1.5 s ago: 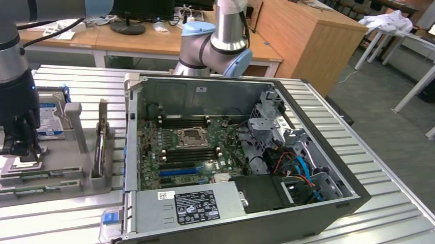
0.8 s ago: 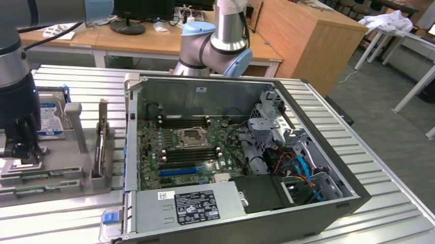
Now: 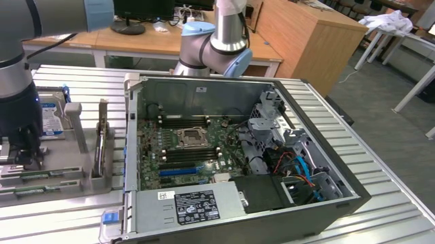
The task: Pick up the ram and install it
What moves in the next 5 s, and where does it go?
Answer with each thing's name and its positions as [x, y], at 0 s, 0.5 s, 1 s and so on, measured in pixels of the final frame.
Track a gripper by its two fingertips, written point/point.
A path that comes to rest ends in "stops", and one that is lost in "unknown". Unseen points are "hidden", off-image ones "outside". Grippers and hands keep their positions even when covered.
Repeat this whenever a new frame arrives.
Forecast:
robot gripper: [32, 169]/[35, 161] [33, 172]/[36, 163] [34, 174]/[38, 165] [35, 176]/[39, 167] [35, 178]/[39, 169] [39, 179]/[42, 170] [44, 180]/[47, 171] [46, 182]/[49, 173] [48, 185]/[51, 176] stops

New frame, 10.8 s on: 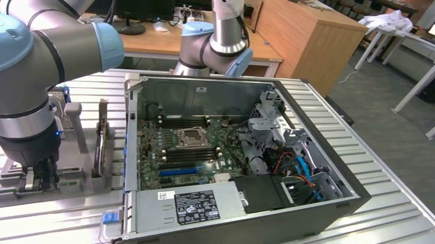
green RAM stick: [41, 188] [41, 188] [41, 188] [41, 188] [41, 188] [40, 185] [39, 182] [37, 177] [35, 170] [32, 162] [29, 154]
robot gripper: [49, 190]/[52, 182] [49, 190]/[52, 182] [49, 189]/[51, 184] [49, 188]/[50, 185] [49, 187]/[50, 185] [47, 184]/[48, 182] [45, 180]/[46, 178] [43, 176]/[44, 174] [40, 169]/[41, 167] [36, 161]/[37, 159] [33, 153]/[33, 151]

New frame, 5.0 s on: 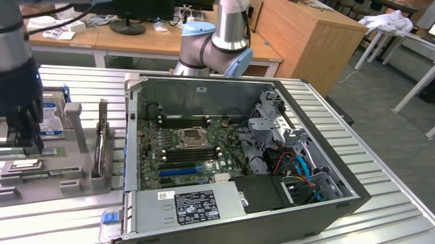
green RAM stick: [29, 154] [25, 144] [20, 135] [16, 128] [12, 122] [10, 119] [10, 117] [18, 116] [26, 116] [34, 116] [43, 116]
robot gripper: [33, 153]/[33, 151] [28, 144]/[29, 142] [24, 135]/[25, 133] [20, 127]/[22, 125] [17, 120]/[19, 118] [16, 116]/[17, 114] [14, 114]/[16, 112] [25, 114]/[26, 112] [35, 114]/[37, 112] [46, 114]/[47, 112] [56, 114]/[58, 112]

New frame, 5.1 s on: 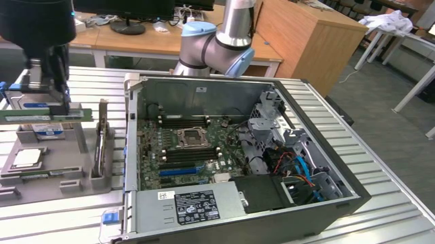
green RAM stick: [44, 116] [56, 116] [68, 116] [82, 116] [95, 116] [107, 116] [119, 117] [130, 116] [141, 116] [146, 116] [150, 116]
robot gripper: [58, 114]/[60, 112] [74, 114]/[75, 112] [87, 114]/[88, 112] [101, 114]/[101, 112] [113, 114]/[114, 112] [125, 114]/[126, 112] [137, 114]/[137, 112] [148, 114]/[148, 112] [159, 114]/[159, 112] [164, 114]/[164, 112] [167, 114]/[167, 112]

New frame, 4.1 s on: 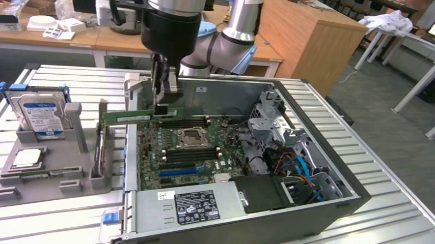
green RAM stick: [143, 116] [147, 116] [151, 116] [154, 116] [162, 116] [172, 116] [183, 116] [193, 116] [196, 116] stops
robot gripper: [161, 114]/[161, 112] [164, 114]/[164, 112] [168, 114]/[168, 112] [171, 114]/[171, 112] [179, 114]/[179, 112] [189, 114]/[189, 112] [200, 113]/[199, 111] [210, 113]/[209, 111] [213, 113]/[212, 111] stops

